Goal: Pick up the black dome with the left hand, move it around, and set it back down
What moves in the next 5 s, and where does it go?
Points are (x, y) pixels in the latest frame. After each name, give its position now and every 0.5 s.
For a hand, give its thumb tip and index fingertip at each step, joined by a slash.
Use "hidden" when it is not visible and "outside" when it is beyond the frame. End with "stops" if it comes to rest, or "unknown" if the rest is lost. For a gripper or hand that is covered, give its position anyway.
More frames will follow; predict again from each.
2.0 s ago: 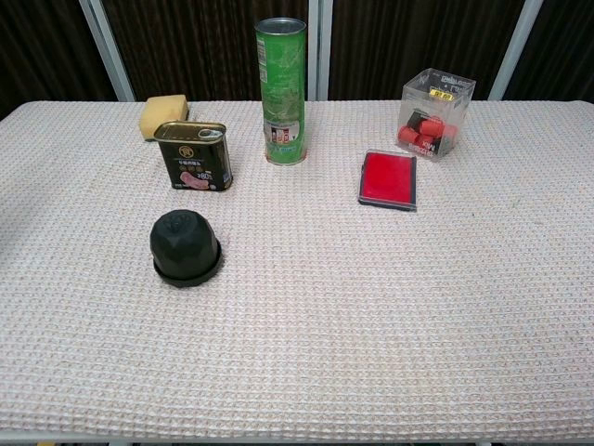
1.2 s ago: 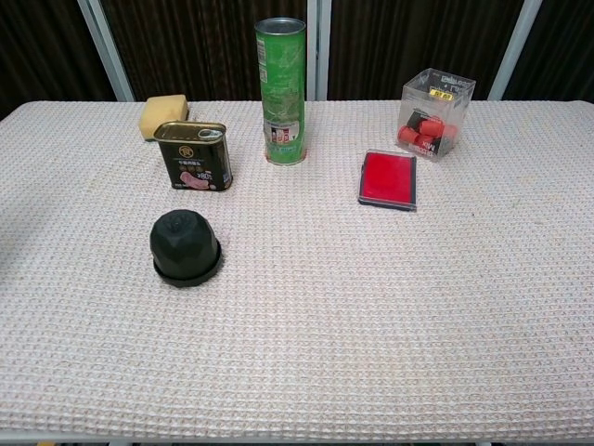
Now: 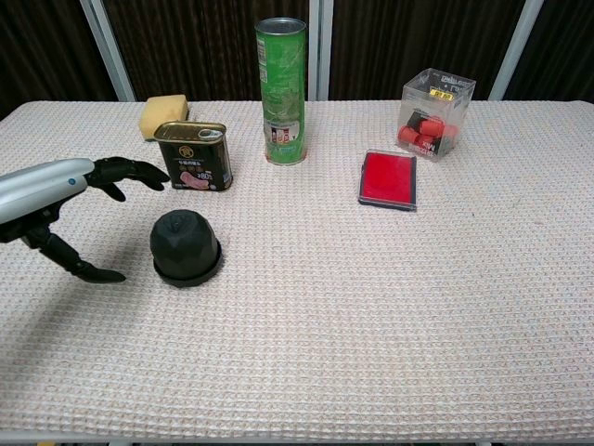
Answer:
black dome cup: (184, 244) (184, 244) (184, 244) (184, 244) (184, 244) (185, 243) (185, 243) (184, 243) (183, 233) (165, 211) (116, 141)
black round base tray: (187, 258) (187, 258) (187, 258) (187, 258) (188, 258) (188, 257) (188, 257) (187, 257) (188, 248) (172, 226) (123, 152)
left robot hand: (123, 278)/(168, 178) (156, 289)/(200, 195) (172, 295)/(217, 205) (171, 292)/(217, 207) (180, 286)/(218, 206) (180, 286)/(217, 212) (186, 288)/(223, 214) (187, 286)/(219, 218) (187, 276)/(215, 217) (171, 257)/(200, 200) (124, 178)/(153, 133)

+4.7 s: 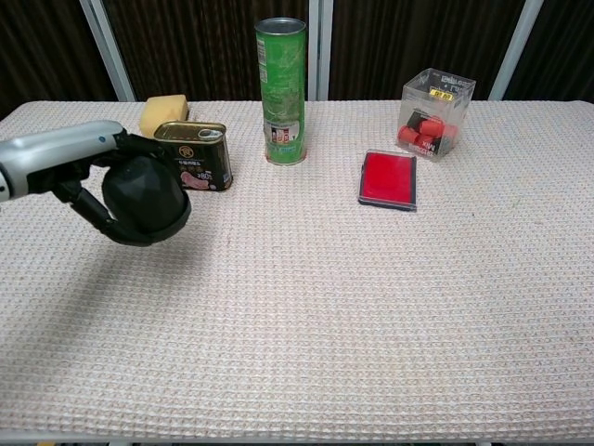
black dome cup: (144, 195) (91, 94) (42, 3) (51, 50) (55, 64) (115, 123) (70, 59) (115, 109) (105, 119) (114, 85) (85, 29)
black round base tray: (151, 210) (98, 101) (49, 4) (63, 68) (63, 81) (122, 141) (79, 76) (121, 128) (113, 138) (122, 106) (93, 45)
left robot hand: (149, 242)/(181, 184) (101, 121)/(128, 89) (56, 14)/(80, 3) (62, 100)/(100, 42) (58, 115)/(102, 51) (118, 174)/(157, 112) (77, 106)/(109, 50) (118, 164)/(161, 100) (109, 167)/(143, 112) (119, 138)/(156, 78) (95, 73)/(123, 19)

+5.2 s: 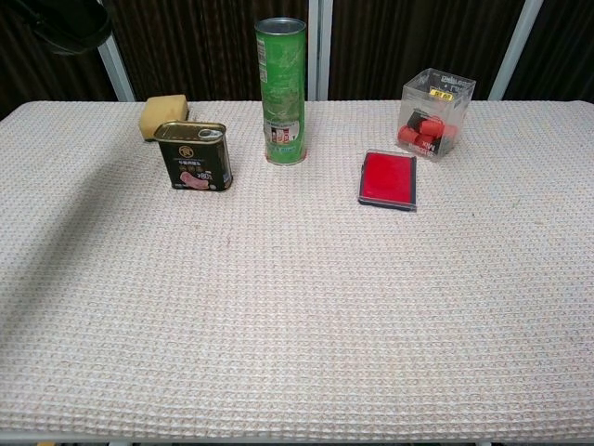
black dome cup: (63, 11) (198, 122) (91, 40) (120, 72) (84, 46) (161, 159) (99, 82) (137, 93) (174, 71) (205, 94) (156, 69)
black round base tray: (72, 24) (207, 147) (98, 55) (127, 90) (91, 64) (168, 179) (106, 99) (144, 111) (183, 93) (215, 119) (166, 91)
left robot hand: (76, 49)/(97, 0) (197, 193)/(253, 116) (99, 81)/(126, 30) (126, 119)/(159, 65) (94, 89)/(116, 40) (153, 217)/(209, 155) (107, 125)/(134, 76) (142, 140)/(174, 85) (179, 128)/(219, 64) (208, 160)/(255, 91) (163, 126)/(200, 64)

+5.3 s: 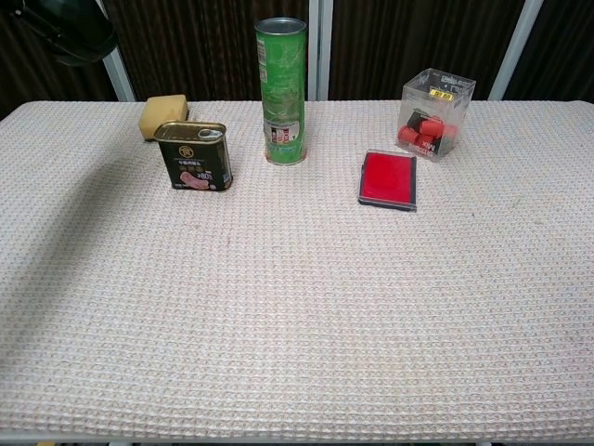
black dome cup: (73, 22) (149, 189) (174, 201) (175, 206) (177, 216) (181, 222) (186, 225) (185, 221) (178, 204) (129, 181) (119, 190)
black round base tray: (81, 36) (158, 204) (180, 217) (181, 221) (183, 230) (186, 236) (189, 238) stops
left robot hand: (85, 60)/(104, 12) (157, 242)/(192, 177) (182, 243)/(204, 189) (179, 244)/(203, 192) (179, 253)/(207, 191) (180, 258)/(207, 188) (180, 255)/(206, 183) (180, 247)/(204, 177) (174, 227)/(196, 161) (128, 202)/(145, 139) (110, 193)/(122, 125)

